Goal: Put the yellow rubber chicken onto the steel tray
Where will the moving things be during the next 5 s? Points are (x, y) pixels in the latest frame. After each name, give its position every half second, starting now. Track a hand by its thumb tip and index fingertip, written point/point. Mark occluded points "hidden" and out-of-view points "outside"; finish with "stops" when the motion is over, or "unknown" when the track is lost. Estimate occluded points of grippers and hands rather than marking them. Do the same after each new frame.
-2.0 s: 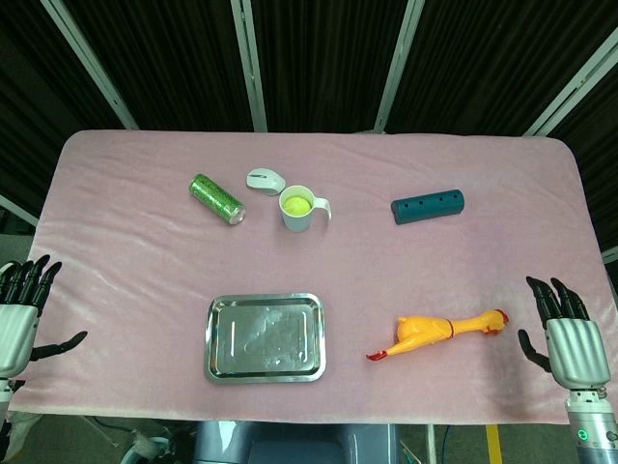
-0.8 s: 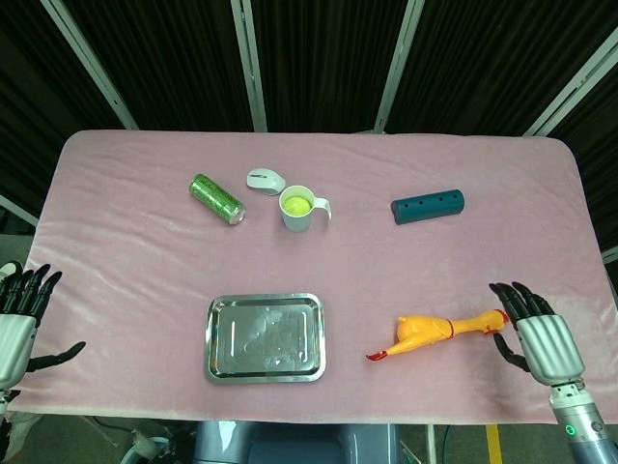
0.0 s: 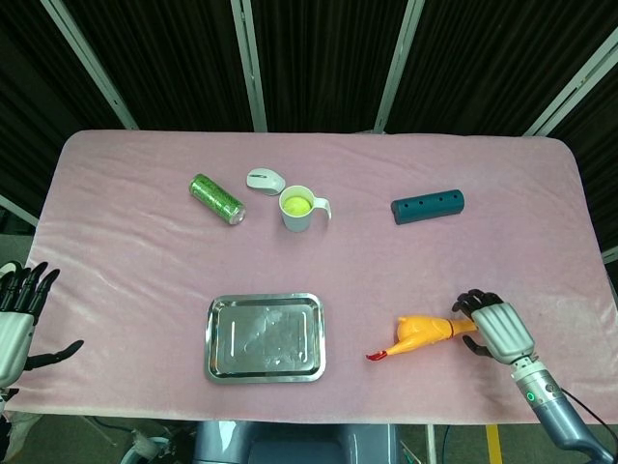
yellow rubber chicken: (437, 331) (437, 331) (437, 334) (430, 328) (420, 320) (389, 319) (357, 316) (343, 305) (335, 290) (332, 290) (330, 297)
left robot hand: (83, 341)/(59, 270) (86, 343)/(63, 272) (83, 344)/(62, 273) (99, 346)/(84, 275) (132, 351)/(132, 281) (200, 358)/(218, 286) (245, 339)/(263, 280) (274, 322)/(288, 274) (289, 333)/(301, 273) (290, 323)/(301, 262) (301, 316)/(309, 261)
right robot hand: (463, 336)/(454, 309) (464, 341)/(455, 314) (455, 340)/(448, 320) (448, 335)/(442, 317) (441, 331)/(436, 312) (411, 329)/(406, 310) (380, 323)/(375, 304) (366, 311)/(361, 293) (359, 299)/(355, 281) (356, 300)/(352, 281) (354, 306)/(349, 287)

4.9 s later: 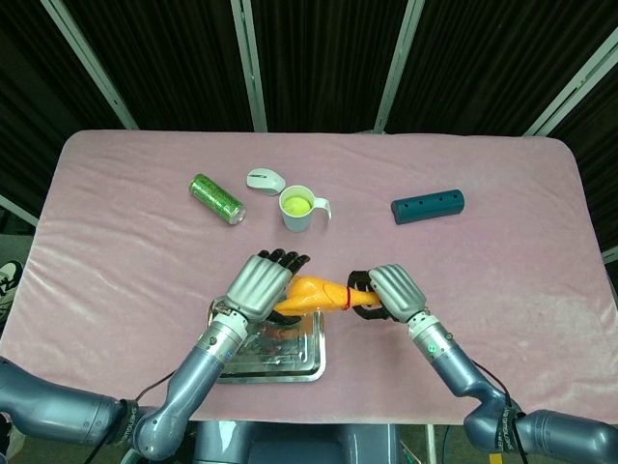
yellow rubber chicken: (330, 297) (329, 297) (328, 294) (326, 290) (330, 284) (329, 287) (329, 288) (329, 288) (333, 280) (336, 276) (336, 281)
left robot hand: (299, 318)/(309, 258) (307, 309)/(309, 269) (307, 303)/(308, 268) (304, 302)/(303, 264) (310, 303)/(302, 252) (316, 305)/(309, 249) (315, 298)/(308, 265) (315, 298)/(308, 265) (306, 301)/(306, 247) (300, 302)/(305, 236) (303, 303)/(307, 241)
right robot hand: (354, 306)/(350, 287) (352, 306)/(349, 288) (351, 305)/(348, 286) (352, 300)/(349, 282) (357, 295)/(354, 278) (356, 298)/(353, 280) (356, 300)/(353, 282) (358, 299)/(355, 281) (365, 291)/(363, 274) (370, 288)/(368, 271) (370, 293)/(368, 276)

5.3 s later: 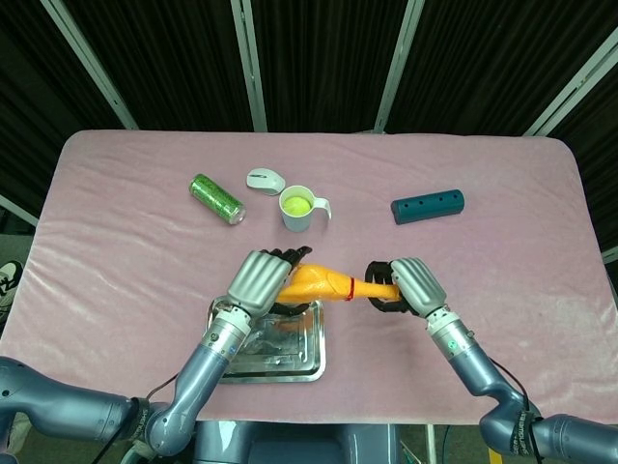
yellow rubber chicken: (335, 286) (336, 288) (336, 287) (335, 284) (338, 280) (336, 287) (310, 316) (277, 339) (261, 336) (270, 336) (275, 341)
left robot hand: (308, 305)/(311, 249) (313, 302)/(311, 260) (314, 297)/(310, 264) (312, 295)/(309, 259) (303, 296)/(300, 242) (280, 298)/(274, 222) (235, 291)/(224, 212) (201, 279)/(184, 203) (192, 270)/(173, 197) (194, 269)/(175, 195) (183, 267)/(161, 193)
right robot hand: (370, 297)/(367, 280) (369, 297)/(367, 281) (370, 296)/(368, 280) (371, 294)/(369, 278) (379, 291)/(377, 275) (379, 296)/(377, 280) (354, 320)/(351, 303) (320, 337)/(315, 320) (303, 334)/(294, 313) (310, 334)/(288, 291) (336, 320)/(318, 264)

